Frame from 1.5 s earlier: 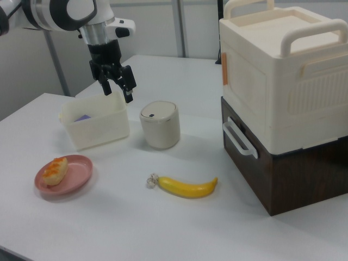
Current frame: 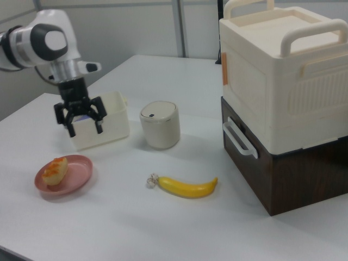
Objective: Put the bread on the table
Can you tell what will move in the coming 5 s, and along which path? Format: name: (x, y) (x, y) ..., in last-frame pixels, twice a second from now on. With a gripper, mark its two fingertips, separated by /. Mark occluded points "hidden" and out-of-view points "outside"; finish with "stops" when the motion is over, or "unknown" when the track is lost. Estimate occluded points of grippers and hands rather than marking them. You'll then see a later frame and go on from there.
toasted bread roll: (55, 171) (55, 171) (55, 171) (55, 171) (60, 167) (70, 157) (81, 148) (88, 149) (92, 160) (96, 171) (94, 177)
gripper: (100, 133)/(75, 136) (71, 153)/(49, 160) (62, 145)/(43, 148) (52, 161)/(32, 163) (67, 165)/(49, 168) (65, 171)/(61, 172) (74, 149)/(71, 149) (109, 145)/(106, 146) (118, 159)/(115, 160) (105, 174)/(103, 174) (89, 174)/(86, 175)

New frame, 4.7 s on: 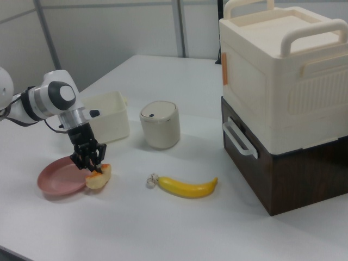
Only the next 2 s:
toasted bread roll: (98, 177) (90, 176) (91, 177) (101, 178) (104, 179)
pink plate: (66, 176) (51, 177) (43, 178) stops
gripper: (100, 175)/(98, 176) (78, 174)/(75, 175) (105, 173)/(101, 174) (121, 151)/(102, 156) (136, 123)/(116, 122)

